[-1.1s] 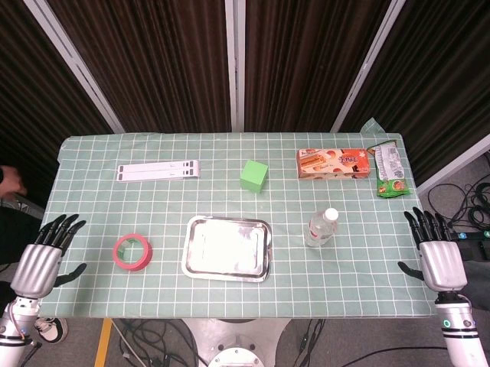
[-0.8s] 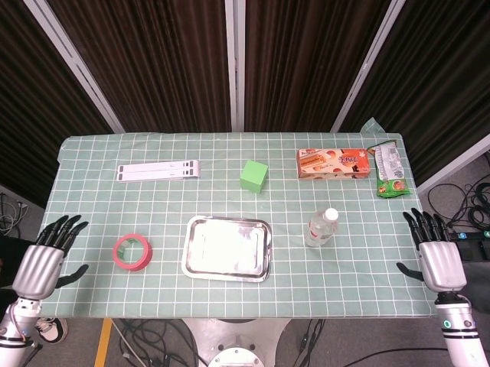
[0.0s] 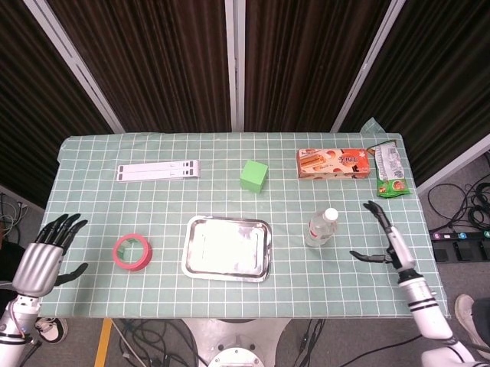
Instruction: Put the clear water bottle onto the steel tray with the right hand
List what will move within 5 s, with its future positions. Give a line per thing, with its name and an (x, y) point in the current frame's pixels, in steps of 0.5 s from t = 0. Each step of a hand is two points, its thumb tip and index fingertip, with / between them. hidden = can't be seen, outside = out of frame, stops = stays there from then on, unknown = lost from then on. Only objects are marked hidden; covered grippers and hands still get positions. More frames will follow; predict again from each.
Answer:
clear water bottle: (321, 229) (320, 228) (320, 229) (298, 219) (304, 207) (306, 202) (300, 205) (299, 209) (280, 219) (250, 231) (244, 238)
left robot hand: (87, 265)/(87, 222) (83, 264)/(83, 220) (83, 264)/(83, 221) (83, 266)/(82, 222) (85, 265)/(84, 222) (88, 266)/(90, 222) (89, 263)/(89, 220) (88, 265)/(88, 222) (84, 265)/(83, 222) (79, 264)/(77, 220) (78, 264)/(76, 221)
right robot hand: (351, 252)/(364, 204) (309, 247)/(313, 201) (305, 236)/(309, 221) (281, 228)/(284, 211) (286, 217)/(290, 200) (287, 213)/(291, 196) (281, 217)/(284, 198) (281, 220)/(284, 203) (262, 231)/(265, 211) (234, 243)/(236, 219) (232, 253)/(228, 225)

